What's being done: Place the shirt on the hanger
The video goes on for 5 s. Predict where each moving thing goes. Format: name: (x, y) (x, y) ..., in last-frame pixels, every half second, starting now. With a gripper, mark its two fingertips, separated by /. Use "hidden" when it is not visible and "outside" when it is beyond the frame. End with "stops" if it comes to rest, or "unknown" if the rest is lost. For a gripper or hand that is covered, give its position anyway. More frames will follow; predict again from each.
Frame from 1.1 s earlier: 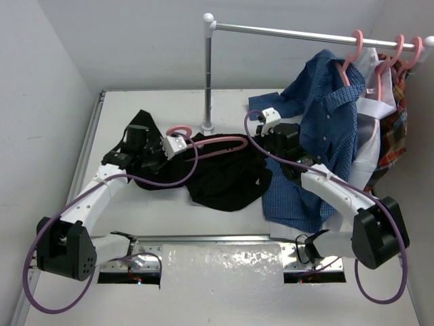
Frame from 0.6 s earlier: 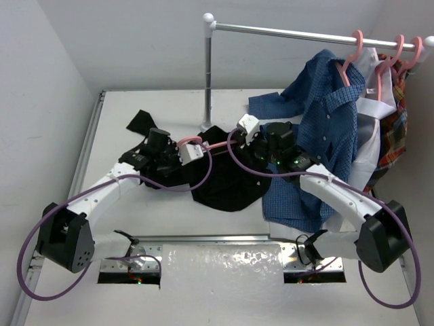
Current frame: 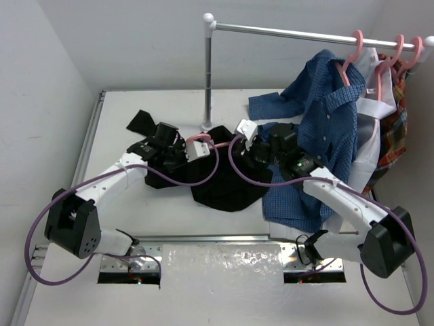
black shirt: (209, 168) (208, 169) (209, 169) (210, 169) (216, 172) (218, 171) (234, 160) (257, 140) (288, 129) (290, 126) (289, 123)
pink hanger: (207, 150) (207, 152) (205, 155) (205, 155) (213, 155) (221, 150) (244, 129) (274, 101) (314, 79) (315, 72) (316, 70)
left gripper: (195, 158)/(193, 163) (195, 159)/(192, 164) (194, 160)/(191, 165) (193, 161)/(191, 166) (197, 150)/(196, 156) (186, 142)/(186, 148) (166, 109)/(188, 148) (170, 101)/(195, 144) (166, 102)/(193, 143) (165, 106)/(193, 146) (166, 108)/(193, 148)
right gripper: (233, 142)/(235, 148) (234, 140)/(230, 159) (217, 139)/(218, 146) (212, 142)/(215, 149) (229, 151)/(231, 157) (240, 151)/(241, 157) (258, 131)/(259, 137) (286, 105)/(287, 113) (320, 84)/(323, 91) (317, 81)/(321, 89) (315, 78)/(317, 88)

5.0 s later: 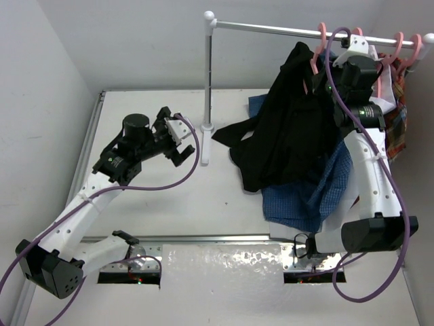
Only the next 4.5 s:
black shirt: (289, 124) (287, 121) (287, 121) (287, 122) (286, 121) (284, 121) (280, 118) stops
pink hanger: (317, 70) (309, 69) stops
left gripper: (166, 107)/(193, 147) (167, 109)/(193, 149) (167, 110)/(193, 150) (167, 112)/(192, 152) (167, 117)/(191, 158) (166, 120)/(190, 160) (166, 120)/(190, 160) (165, 122)/(189, 161) (148, 132)/(177, 158) (135, 142)/(169, 161)
right gripper: (316, 78)/(319, 86) (307, 81)/(304, 103) (270, 122)/(288, 122) (246, 155)/(281, 139) (249, 159)/(275, 147) (240, 163)/(262, 152) (237, 162)/(258, 150) (240, 168)/(263, 152) (246, 184)/(267, 164) (249, 193)/(271, 172)

